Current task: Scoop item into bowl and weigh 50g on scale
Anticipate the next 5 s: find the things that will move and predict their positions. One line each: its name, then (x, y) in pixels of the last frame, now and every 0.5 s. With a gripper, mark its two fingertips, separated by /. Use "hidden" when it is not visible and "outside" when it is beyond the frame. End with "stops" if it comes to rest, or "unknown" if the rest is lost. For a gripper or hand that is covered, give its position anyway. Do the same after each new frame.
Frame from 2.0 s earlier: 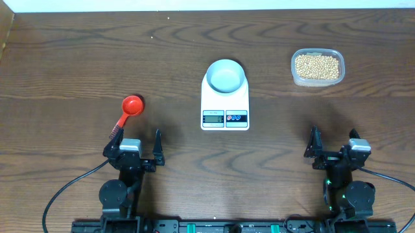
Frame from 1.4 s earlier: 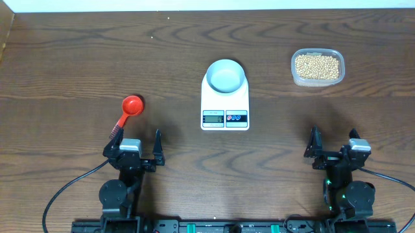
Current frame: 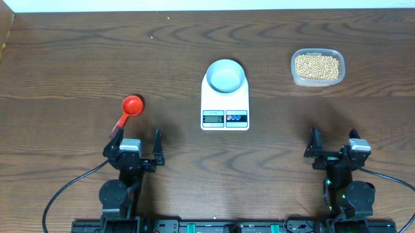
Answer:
robot's left gripper: (124, 129)/(158, 132) (124, 129)/(158, 132) (124, 129)/(158, 132) (124, 129)/(158, 132) (131, 122)/(165, 130) (133, 91)/(166, 100) (136, 83)/(164, 87) (116, 89)/(145, 90) (115, 97)/(130, 96) (119, 99)/(132, 98) (121, 99)/(132, 99)

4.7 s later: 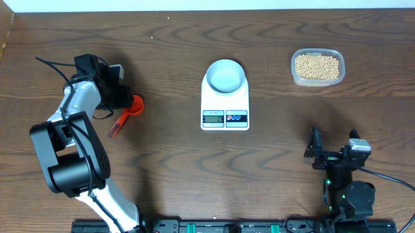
red measuring scoop: (127, 113) (131, 111) (134, 109) (156, 94) (195, 85) (224, 94) (231, 97) (233, 96) (235, 95) (238, 96) (239, 97)
robot's left gripper: (121, 99)/(132, 99) (122, 98)/(130, 98) (127, 100)/(128, 100) (126, 84)/(127, 84) (192, 81)/(192, 81) (214, 94)/(215, 93) (215, 96)/(216, 95) (213, 95)/(214, 94) (216, 97)/(217, 96) (221, 99)/(222, 98) (222, 100)/(223, 99)
robot's right gripper: (314, 127)/(349, 130) (314, 127)/(349, 130) (314, 127)/(349, 130) (314, 127)/(349, 130) (314, 127)/(349, 130) (311, 128)/(345, 129) (288, 134)/(315, 125) (268, 107)/(287, 94) (257, 92)/(267, 93) (242, 100)/(246, 101) (241, 101)/(243, 101)

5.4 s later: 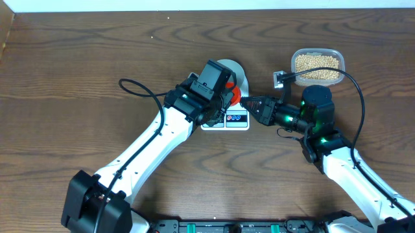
red measuring scoop: (241, 98) (242, 98) (249, 96) (259, 93) (267, 93) (276, 98) (285, 94) (303, 83) (322, 81) (322, 83) (321, 84)
robot's left gripper: (225, 102)/(226, 101) (225, 104)/(228, 100) (218, 110)/(233, 92) (199, 91)/(220, 81) (193, 95)/(216, 89) (189, 104)/(214, 98) (191, 98)/(216, 97) (207, 90)/(216, 90) (231, 109)/(232, 109) (230, 116)/(231, 116) (230, 117)/(231, 118)
robot's right gripper: (241, 101)/(243, 101) (242, 101)/(242, 101) (246, 100)/(246, 100) (266, 96)/(266, 96) (271, 97)/(271, 97) (279, 99)/(279, 99) (287, 95)/(287, 95) (306, 83)/(306, 83) (319, 83)/(319, 83) (319, 85)/(319, 85) (319, 86)/(319, 86)

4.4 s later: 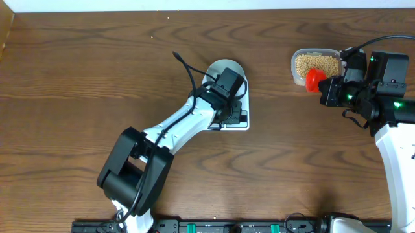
robot's left gripper: (230, 115)/(231, 115) (230, 117)/(231, 117) (230, 117)/(231, 117) (230, 116)/(231, 116) (231, 111)/(232, 112) (230, 113)/(231, 113) (221, 94)/(222, 95) (204, 97)/(205, 97) (200, 99)/(208, 104) (190, 93)/(217, 110) (190, 93)/(218, 110)

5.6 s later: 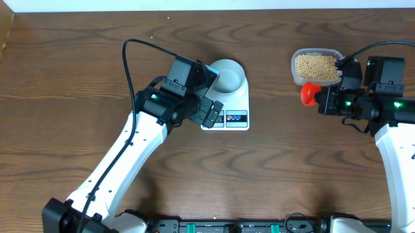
red measuring scoop: (317, 96) (318, 87) (341, 53) (336, 59) (330, 64) (325, 69) (324, 69) (323, 69) (326, 69) (331, 68) (329, 64)
robot's right gripper: (316, 95)/(316, 95) (317, 88)/(317, 88) (340, 52)/(340, 52) (341, 55)/(341, 55) (331, 68)/(331, 68) (320, 69)/(320, 69) (317, 69)/(317, 69) (321, 69)/(321, 69) (322, 69)/(322, 69) (331, 68)/(331, 68) (339, 62)/(339, 62)

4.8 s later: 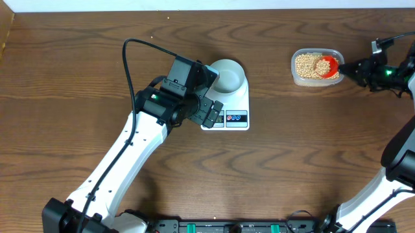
red measuring scoop: (335, 67) (321, 60) (294, 58) (263, 66) (245, 71) (240, 71) stops
robot's right gripper: (340, 67)/(340, 67) (339, 58)/(339, 58) (300, 58)/(300, 58) (265, 66)/(265, 66) (248, 69)/(248, 69) (240, 71)/(240, 71) stops

